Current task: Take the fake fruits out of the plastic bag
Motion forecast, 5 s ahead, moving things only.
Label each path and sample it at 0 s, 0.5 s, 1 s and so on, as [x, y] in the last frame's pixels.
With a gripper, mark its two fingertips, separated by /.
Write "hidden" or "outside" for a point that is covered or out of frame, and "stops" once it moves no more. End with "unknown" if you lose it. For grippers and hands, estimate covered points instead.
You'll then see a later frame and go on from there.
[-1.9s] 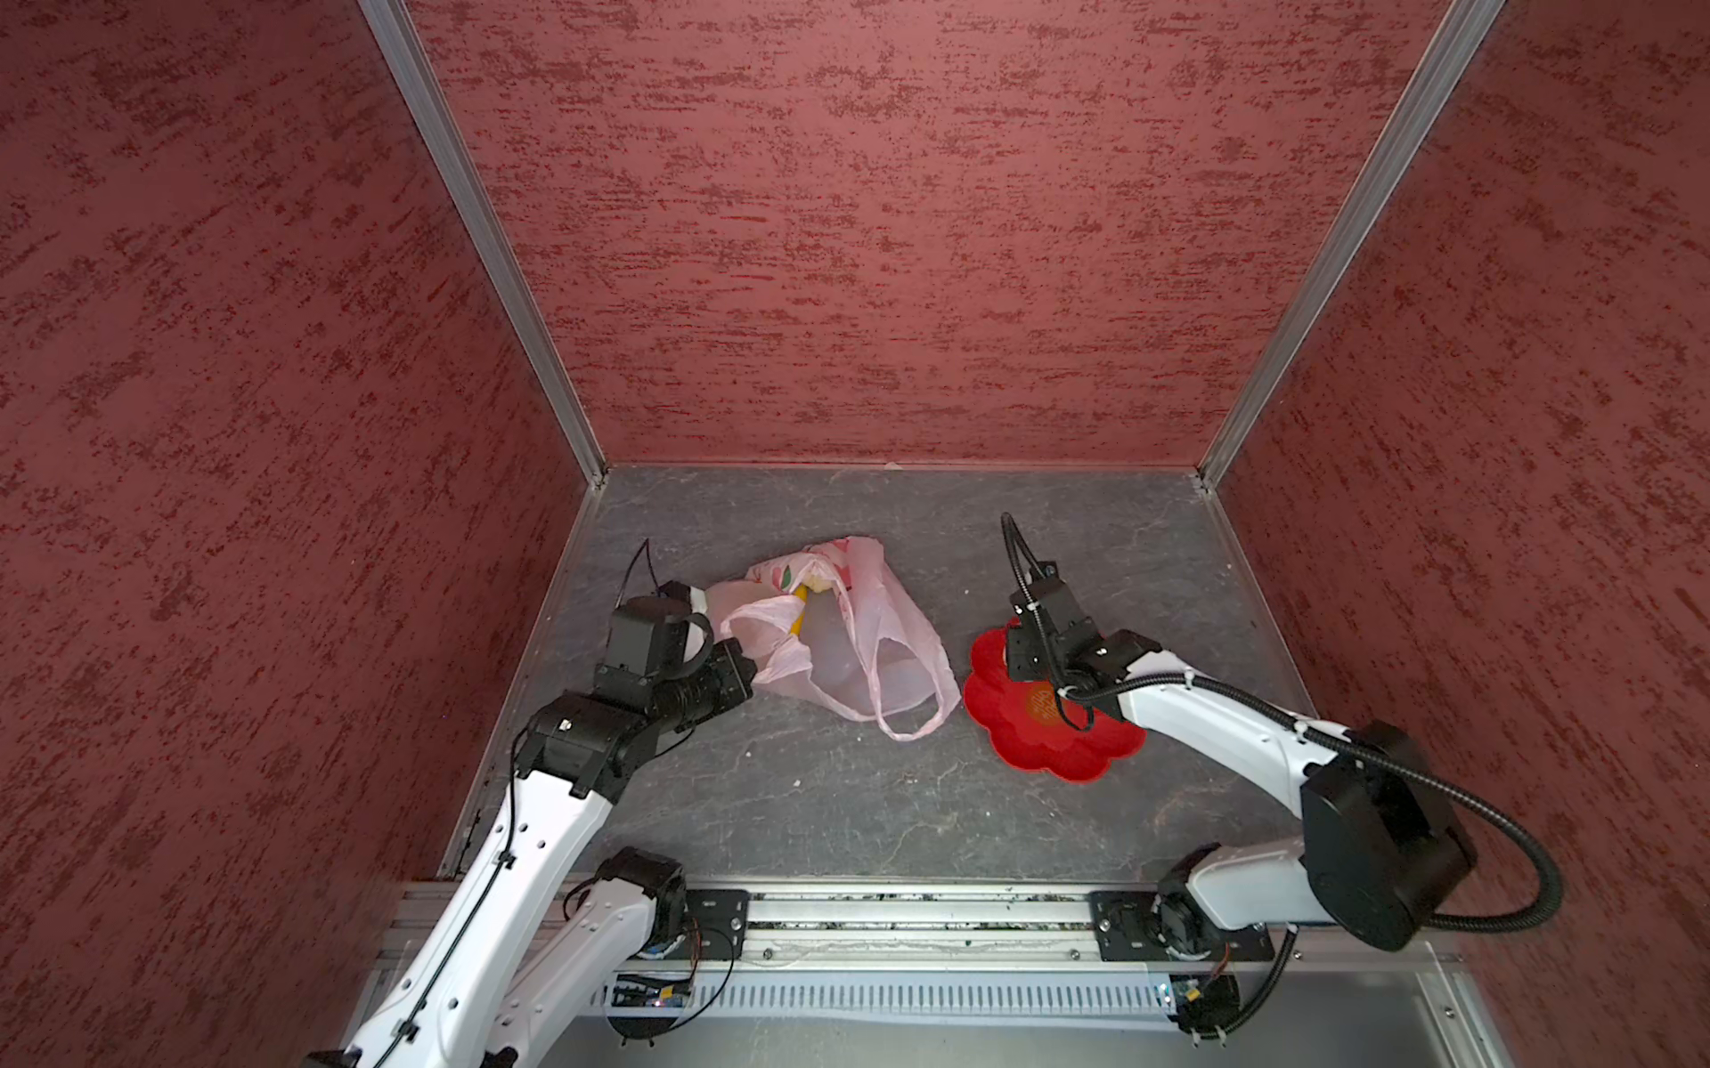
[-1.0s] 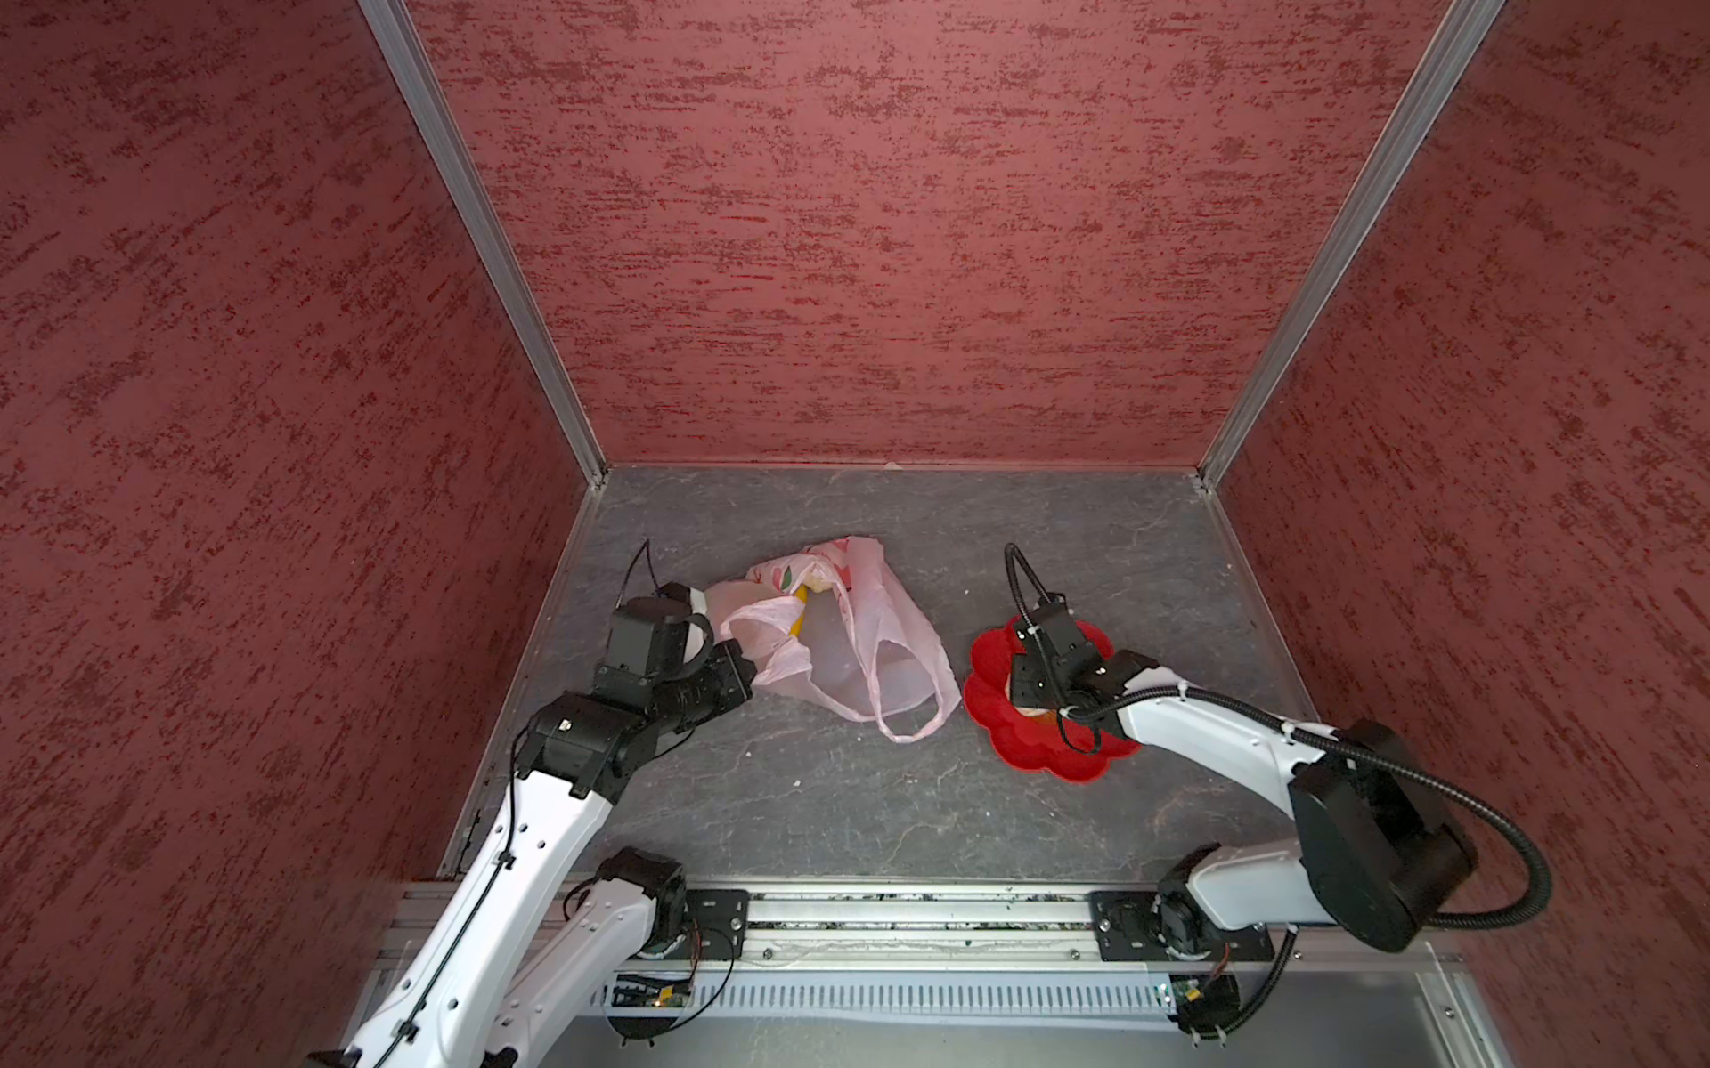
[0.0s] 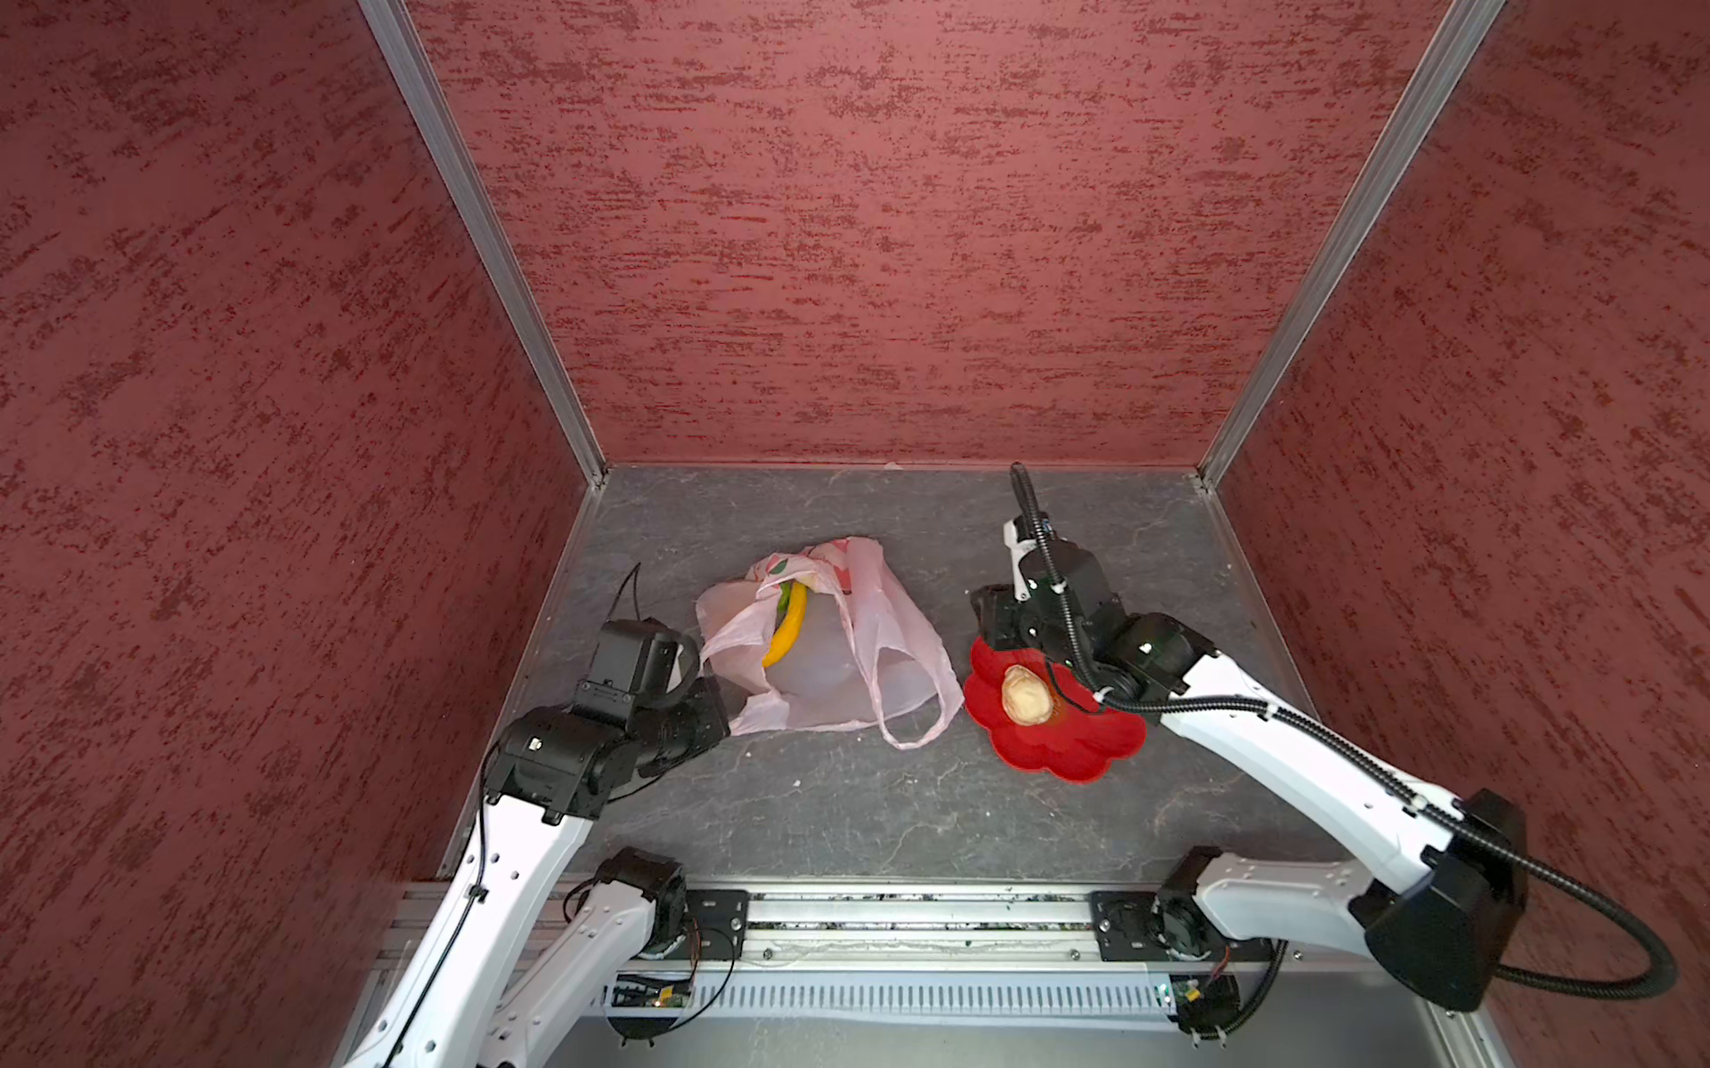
pink plastic bag: [831, 638] [819, 643] [816, 641] [815, 641] [807, 637] [800, 627] stops
robot's left gripper: [722, 718]/[723, 718] [694, 738]/[694, 737] [708, 734]/[708, 734] [718, 720]/[719, 719] [708, 731]/[709, 731] [705, 727]/[705, 727] [724, 728]/[724, 728] [744, 724]/[744, 724] [752, 723]/[752, 723] [754, 717]/[755, 717] [753, 703]/[754, 703]
robot's right gripper: [967, 600]/[1000, 595] [801, 657]/[817, 648] [780, 681]/[794, 676] [775, 699]/[788, 691] [776, 673]/[799, 667] [781, 635]/[810, 635] [775, 628]/[803, 630] [777, 623]/[801, 627] [778, 620]/[793, 624] [795, 625]/[809, 629] [803, 618]/[818, 621]

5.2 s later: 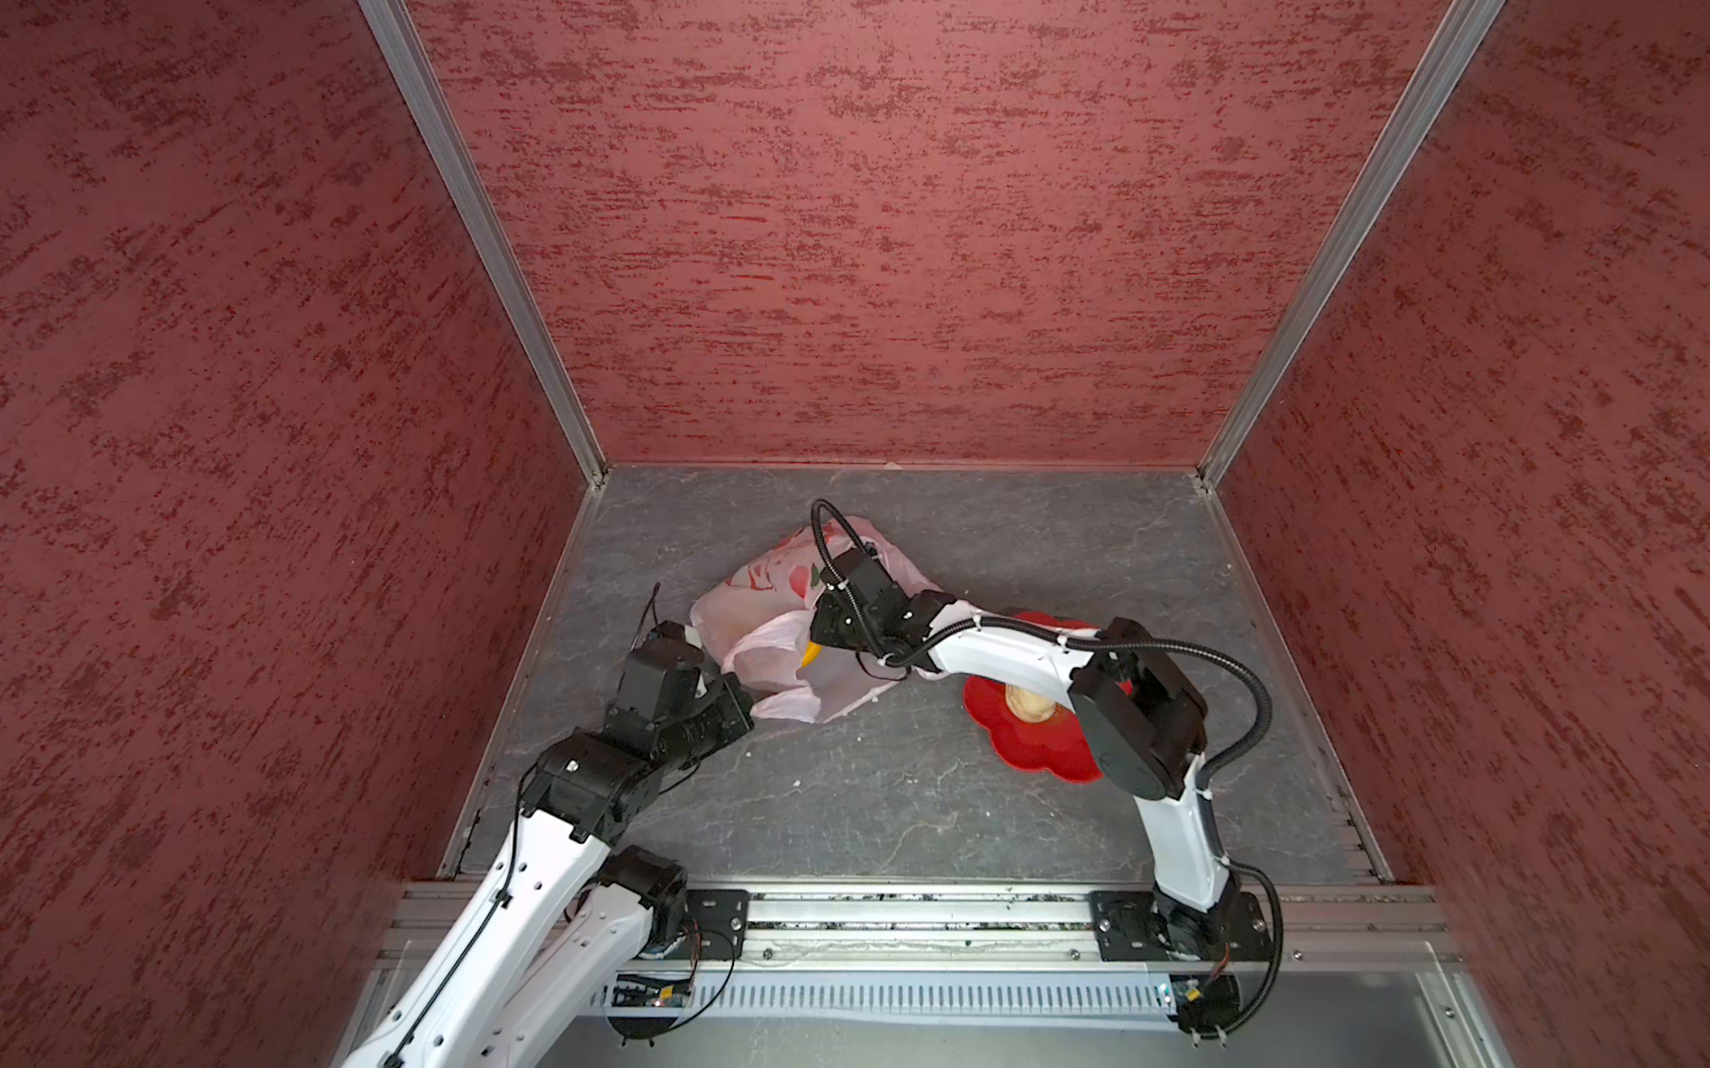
pink plastic bag: [810, 622] [813, 621] [815, 615] [818, 606] [826, 600] [836, 603] stops
yellow banana: [820, 625] [831, 629] [843, 624] [850, 622] [876, 597] [921, 541] [1023, 557] [1076, 648] [1081, 702] [1076, 726] [1074, 723]
robot's left gripper: [750, 700]/[750, 700] [749, 698]/[749, 698] [751, 690]/[751, 690] [759, 667]/[759, 666] [765, 630]/[765, 630] stops
robot's right gripper: [813, 617]/[828, 620] [833, 624]/[850, 625] [844, 617]/[861, 618] [847, 625]/[863, 623] [862, 609]/[877, 605] [906, 549]/[923, 546] [1045, 532]/[1064, 533] [1092, 661]/[1110, 669] [1095, 702]/[1112, 712] [1091, 719]/[1107, 730] [1084, 717]/[1099, 728]

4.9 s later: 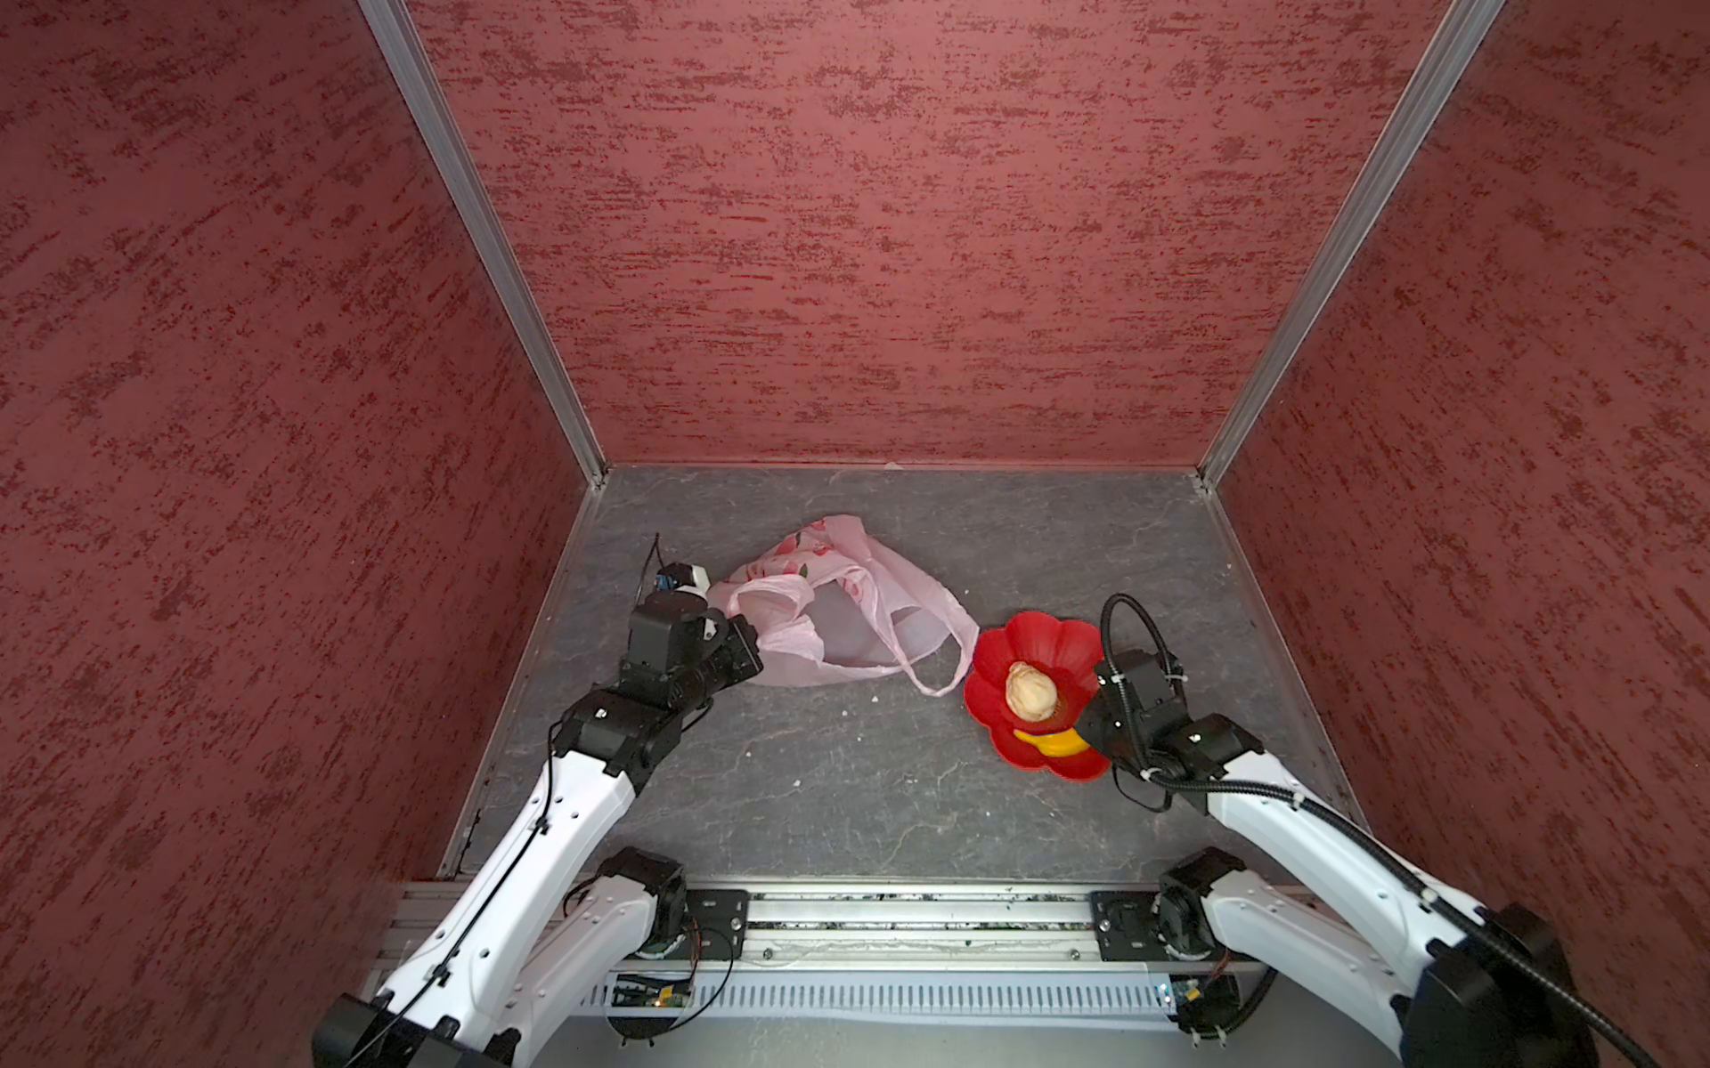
pink plastic bag: [844, 606] [844, 606] [844, 606] [841, 608] [827, 619] [808, 635] [799, 638] stops
robot's left gripper: [753, 631]/[753, 631] [754, 632]/[754, 632] [754, 636]/[754, 636] [748, 642]/[748, 642] [731, 696]/[731, 696] [686, 744]/[686, 743] [678, 743]/[678, 742] [673, 741]/[673, 741] [681, 727]/[682, 727] [685, 720]/[685, 720] [672, 738]/[672, 738]
robot's right gripper: [1085, 716]/[1100, 728] [1082, 718]/[1097, 730] [1078, 716]/[1099, 732] [1077, 697]/[1099, 712] [957, 585]/[981, 583] [803, 636]/[823, 624] [747, 658]/[766, 643] [760, 677]/[773, 669] [780, 696]/[790, 688] [781, 702]/[791, 693] [748, 688]/[763, 677]

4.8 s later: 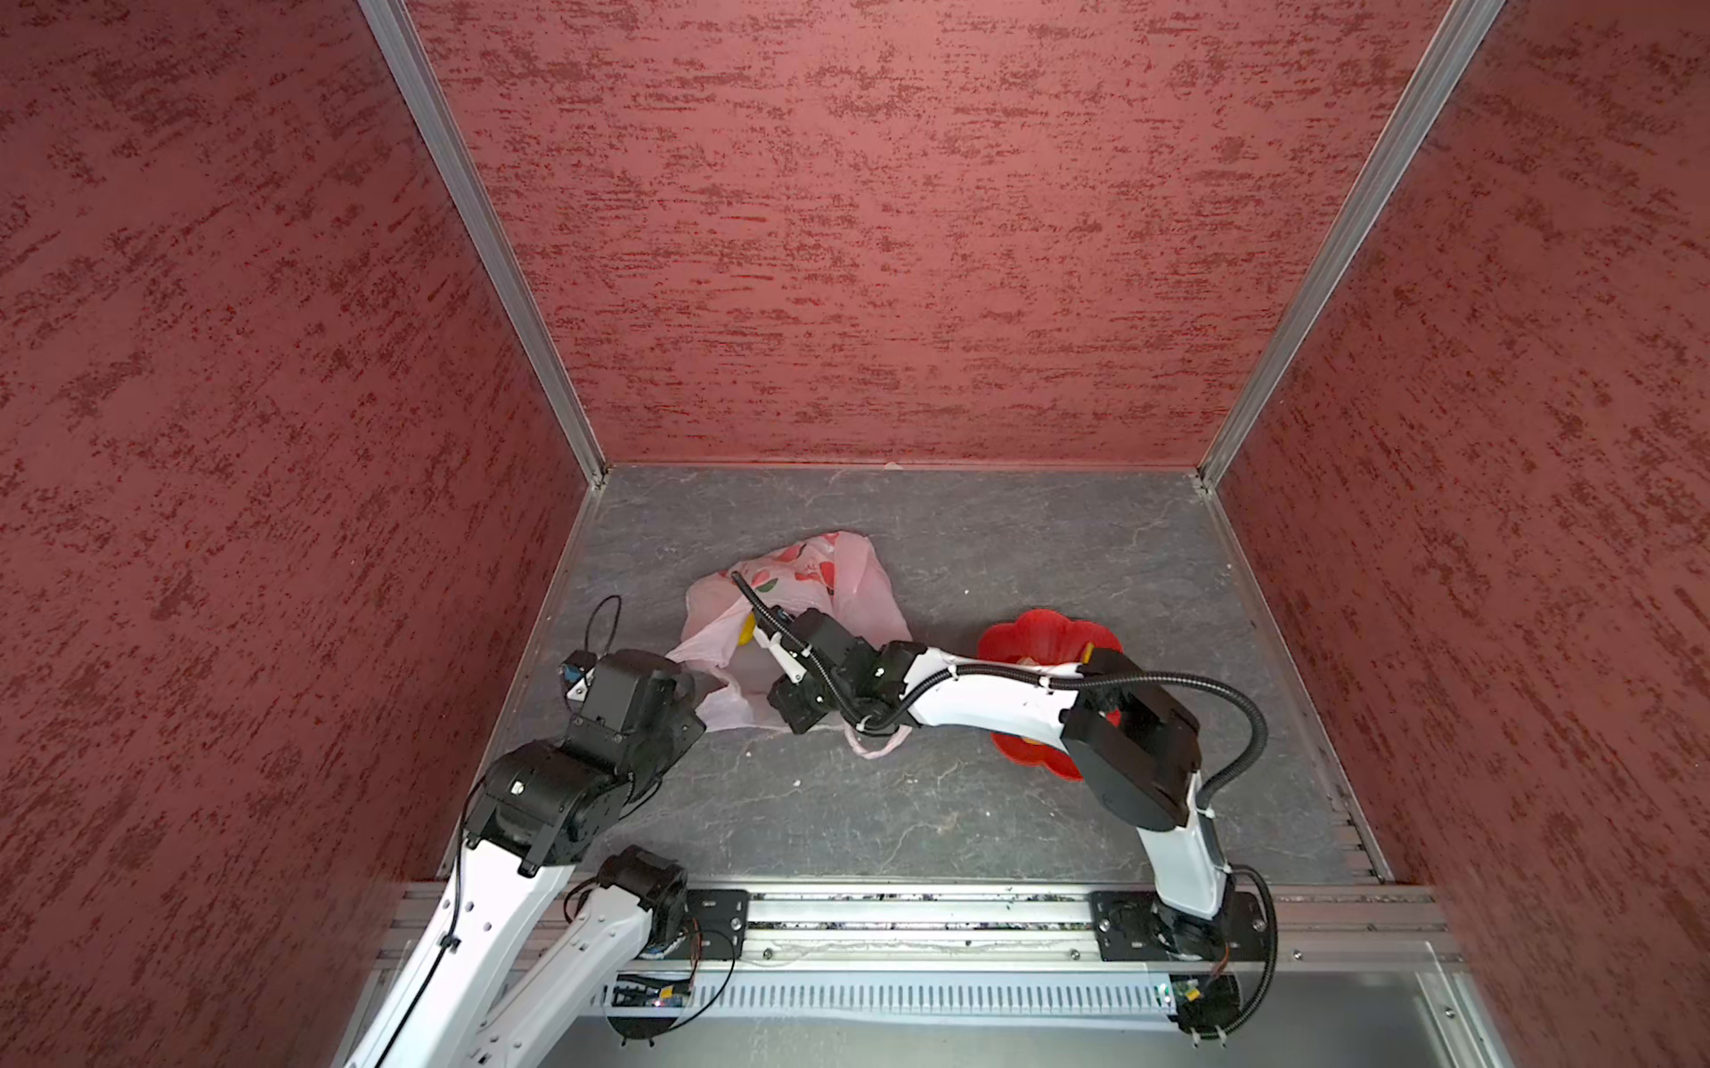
yellow lemon: [743, 627] [735, 630] hidden hidden hidden hidden hidden hidden hidden [788, 625] [798, 625]
robot's left gripper: [678, 720]/[678, 720] [664, 753]/[664, 752] [674, 762]/[675, 761] [682, 759]/[682, 759] [691, 757]/[692, 757] [696, 759]/[696, 759] [697, 759]/[698, 759] [699, 755]/[699, 754] [703, 745]/[703, 745] [713, 712]/[714, 711] [718, 685]/[718, 684]
robot's right gripper: [769, 703]/[779, 694] [732, 661]/[761, 648] [726, 645]/[768, 633] [719, 642]/[764, 631] [709, 631]/[758, 621] [712, 617]/[761, 610] [723, 613]/[761, 608] [733, 614]/[766, 610] [750, 627]/[783, 623] [776, 631]/[808, 626] [782, 631]/[814, 624]

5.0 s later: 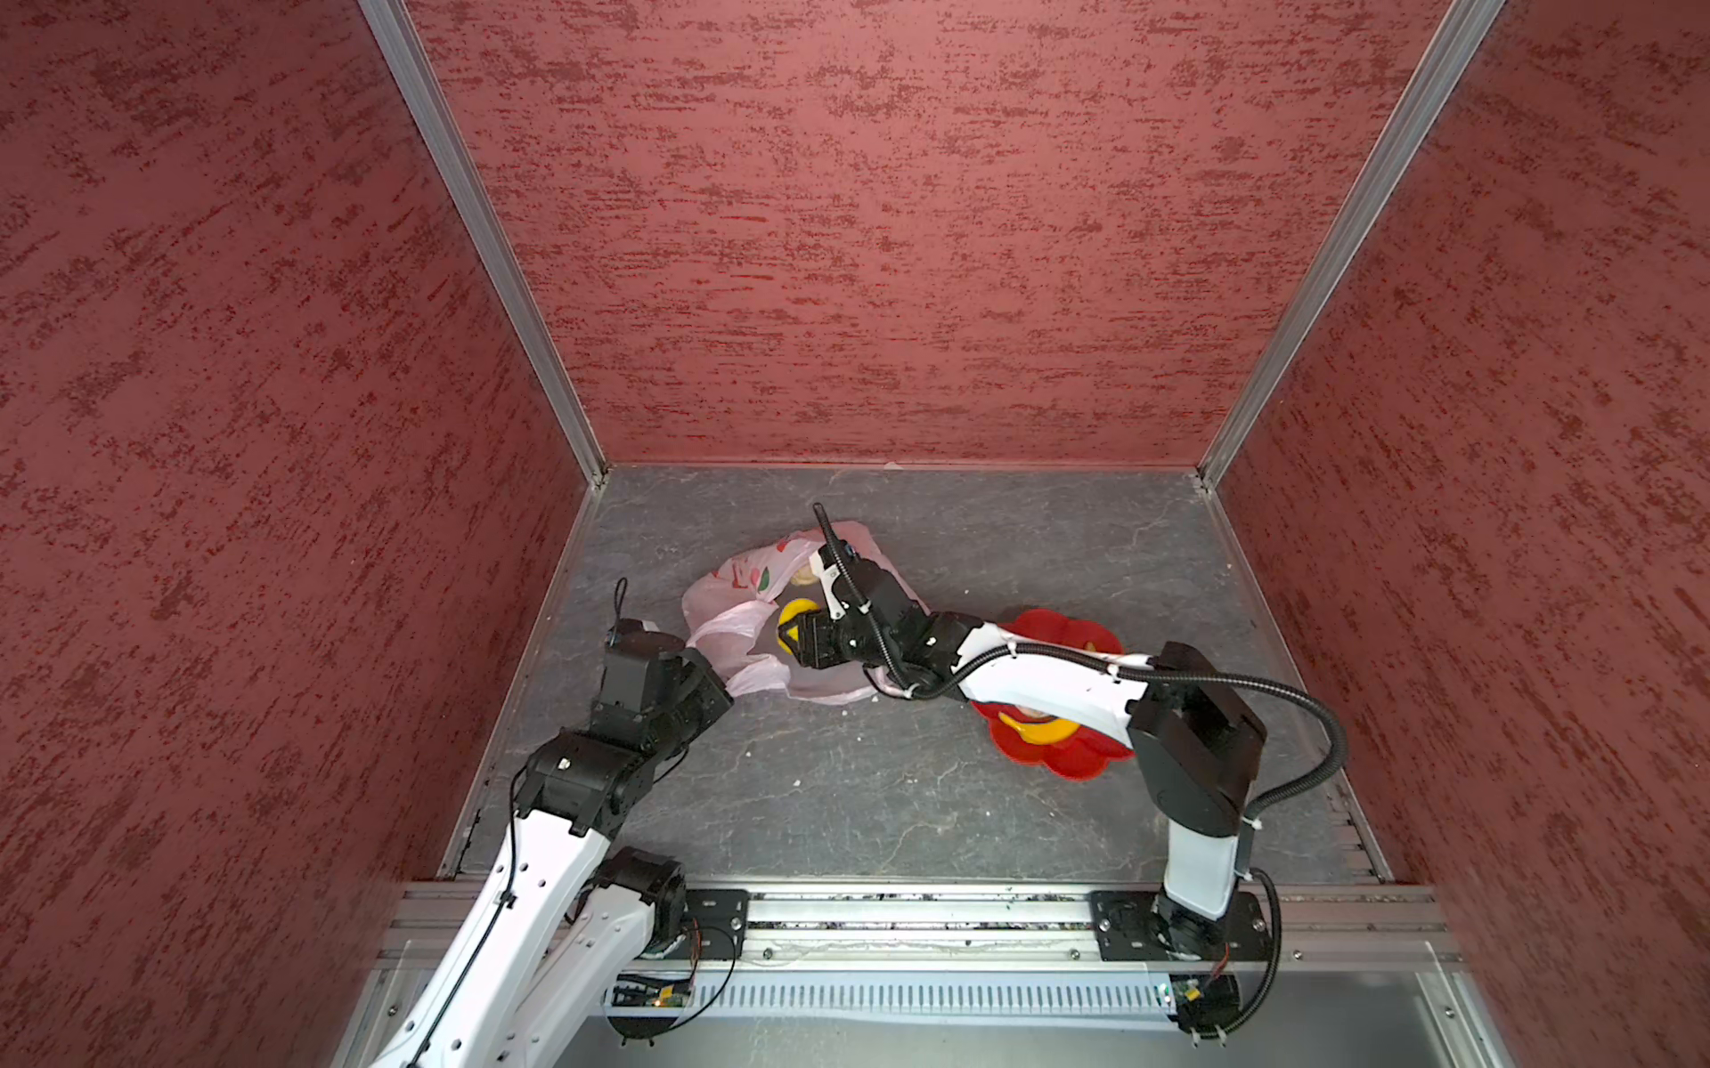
yellow lemon: [799, 625] [826, 609] [870, 586] [937, 570] [1028, 597] [1066, 615] hidden hidden hidden hidden hidden
robot's right gripper: [782, 631]/[814, 624] [807, 618]/[839, 607] [857, 579]/[888, 572] [920, 569]/[953, 567] [1011, 599]/[1046, 605] [1046, 616]/[1081, 626] [1047, 632]/[1083, 642] [1051, 640]/[1086, 650] [1051, 654]/[1086, 665] stops

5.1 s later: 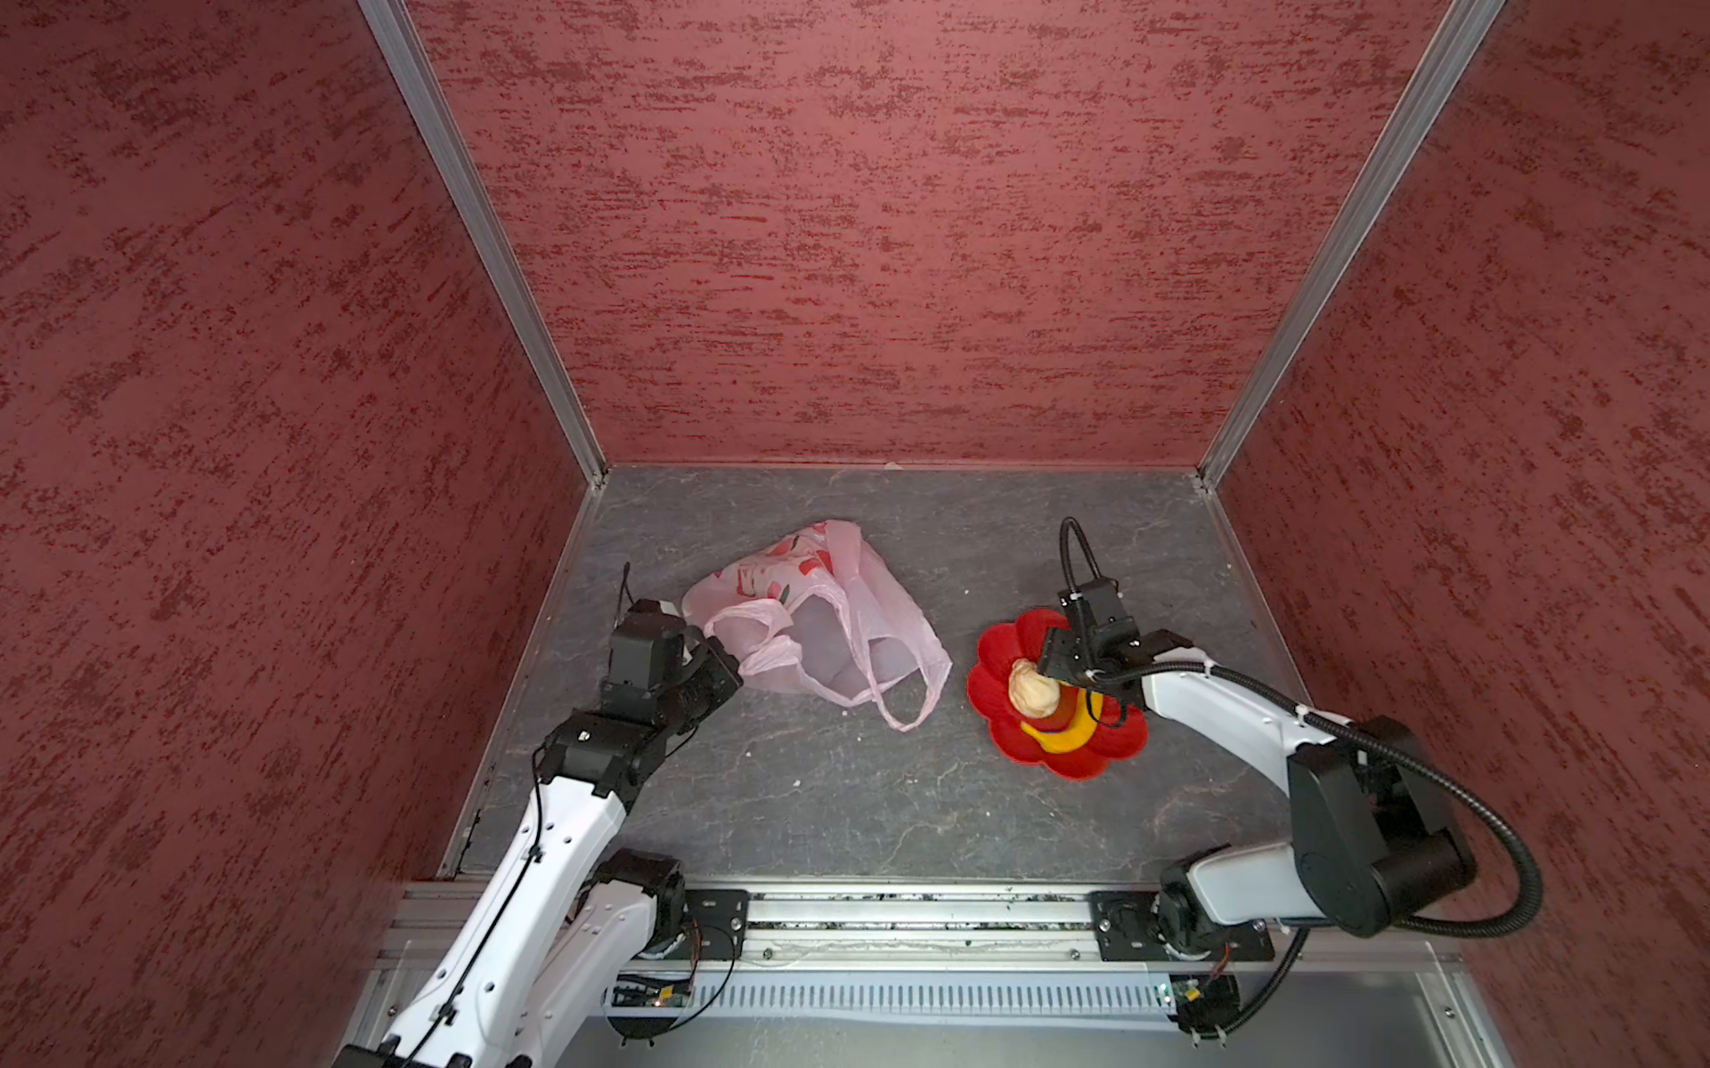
pink plastic bag: [820, 617] [820, 617] [815, 619] [807, 622] [804, 623] [804, 625] [804, 620] [798, 626] [786, 651] [788, 649] [810, 577]
green fake fruit: hidden hidden hidden hidden hidden hidden hidden hidden hidden [788, 633] [786, 590]
peach-coloured fake fruit: hidden hidden hidden hidden hidden hidden hidden [815, 587] [810, 609] [818, 625] [815, 579]
robot's left gripper: [735, 661]/[735, 661] [733, 662]/[734, 662] [728, 674]/[728, 673] [718, 699]/[719, 699] [719, 704]/[720, 704] [719, 709]/[719, 708] [725, 697]/[725, 697] [733, 667]/[733, 667] [730, 697]/[731, 697] [732, 691]/[732, 691] [730, 631]/[730, 631]
robot's right gripper: [1046, 654]/[1089, 666] [1046, 647]/[1092, 661] [1023, 616]/[1066, 621] [863, 625]/[905, 595] [825, 629]/[868, 588] [830, 606]/[872, 570] [840, 574]/[854, 563] [839, 549]/[843, 546] [811, 557]/[814, 555] [812, 533]/[814, 531] [822, 469]/[825, 467]

